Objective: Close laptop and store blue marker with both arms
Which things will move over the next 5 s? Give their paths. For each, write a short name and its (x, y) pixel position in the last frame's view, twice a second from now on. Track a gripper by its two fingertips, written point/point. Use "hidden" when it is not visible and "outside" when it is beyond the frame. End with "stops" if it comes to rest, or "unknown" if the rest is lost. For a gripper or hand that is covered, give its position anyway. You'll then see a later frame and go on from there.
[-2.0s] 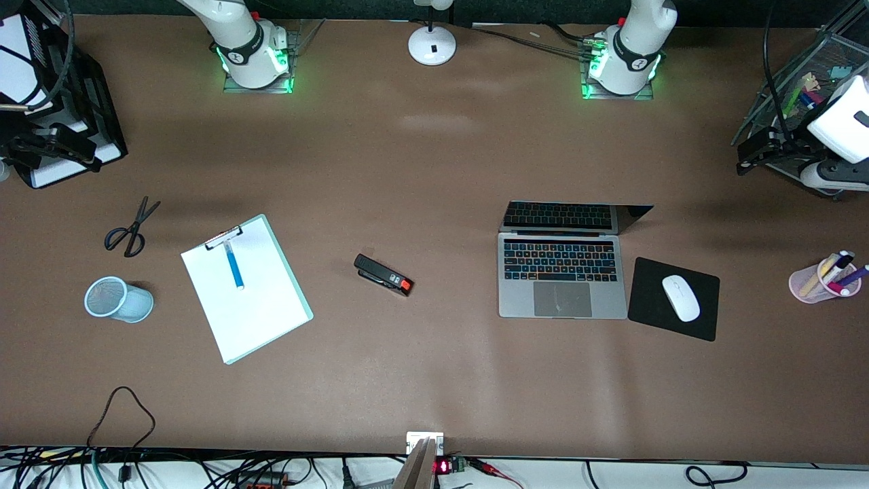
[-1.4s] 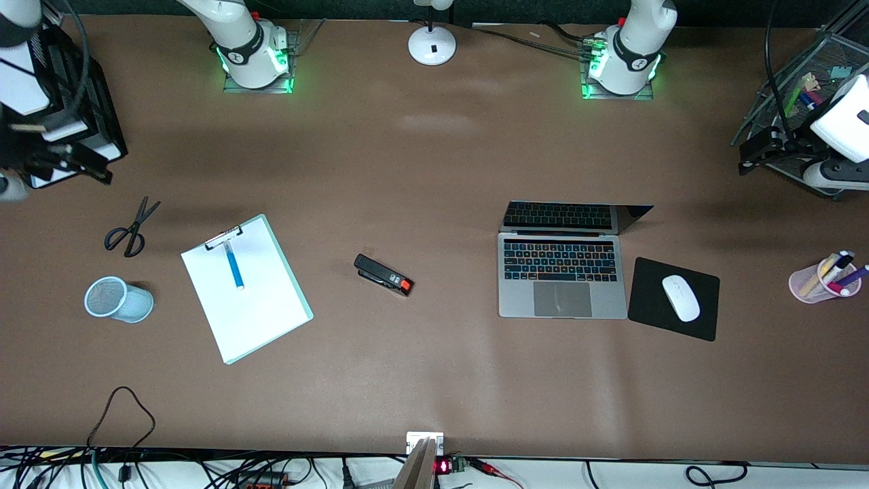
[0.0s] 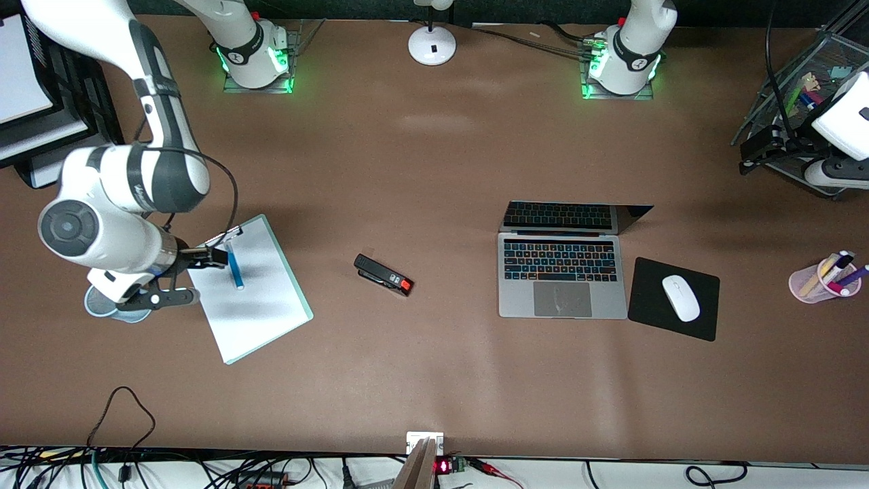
robot's left gripper: (741, 171)/(800, 175) (741, 171)/(800, 175) (741, 171)/(799, 174) (741, 171)/(799, 174) (741, 171)/(799, 174) (741, 171)/(799, 174) (738, 169)/(795, 173) (726, 162)/(781, 166) (732, 170)/(747, 172) (663, 162)/(664, 162) (588, 170)/(588, 170)
robot's right gripper: (176, 269)/(219, 265) (198, 277)/(237, 267) (203, 291)/(240, 280) (208, 291)/(243, 280) (216, 288)/(246, 279) (221, 286)/(245, 278) (225, 284)/(245, 277) stops

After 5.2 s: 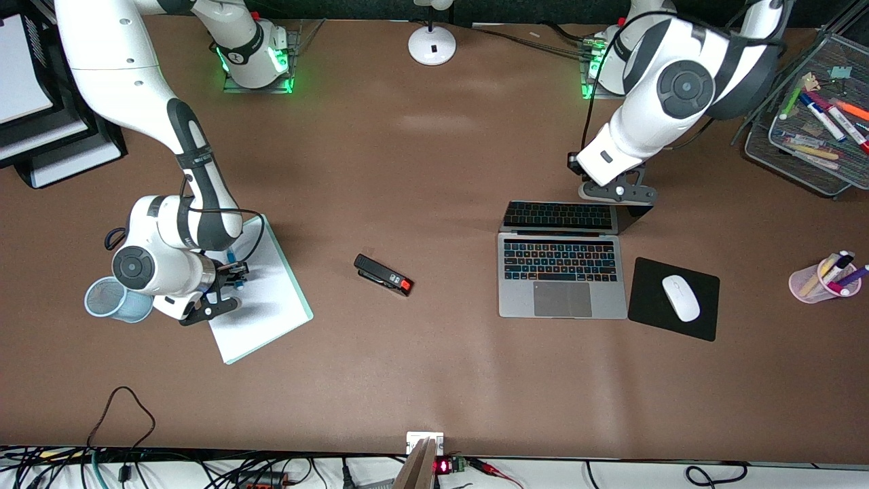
blue marker: (234, 265) (234, 265) (233, 267) (226, 273) (202, 282) (155, 288) (102, 287) (64, 278) (70, 278) (78, 286) (83, 295)
robot's left gripper: (582, 179)/(582, 179) (581, 202)/(581, 202) (581, 232)/(582, 232) (571, 270)/(572, 270) (562, 292)/(562, 292) (556, 302)/(556, 302) (556, 304)/(556, 304) (599, 266)/(600, 266) (644, 215)/(666, 218) (684, 189)/(744, 196) (704, 171)/(760, 177)
robot's right gripper: (231, 282)/(243, 278) (232, 282)/(242, 279) (234, 281)/(241, 279) (228, 296)/(235, 294) (205, 303)/(212, 299) (169, 301)/(175, 294) (122, 298)/(127, 290) (88, 291)/(93, 283) (93, 291)/(97, 284) (109, 296)/(113, 288) (102, 308)/(107, 301)

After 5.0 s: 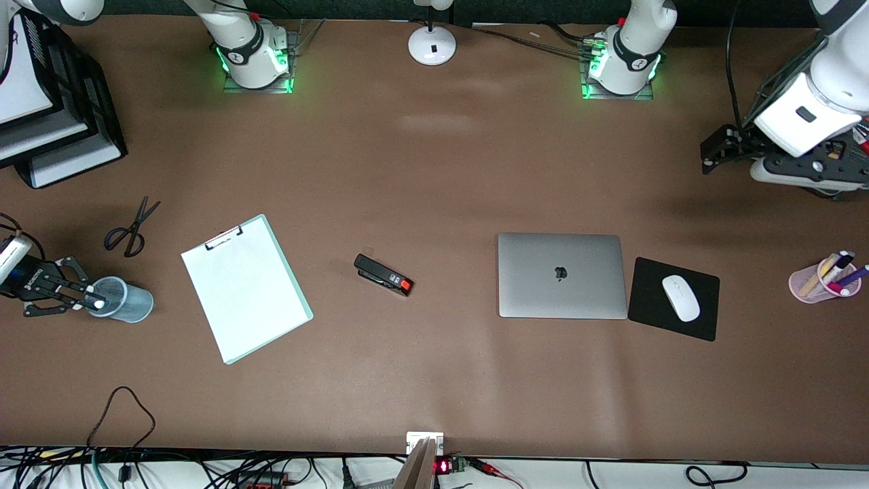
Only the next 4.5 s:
blue marker: (83, 295) (92, 294) (102, 295) (117, 302) stops
robot's left gripper: (704, 172)/(761, 178) (706, 165)/(762, 170) (708, 155)/(766, 160) (719, 154)/(778, 159) stops
robot's right gripper: (102, 308)/(107, 301) (106, 303)/(110, 296) (109, 304)/(117, 292) (70, 307)/(93, 268) (30, 284)/(56, 239) (69, 277)/(98, 232) (122, 269)/(160, 236) (122, 240)/(172, 233) (29, 192)/(85, 195) (43, 171)/(96, 174)

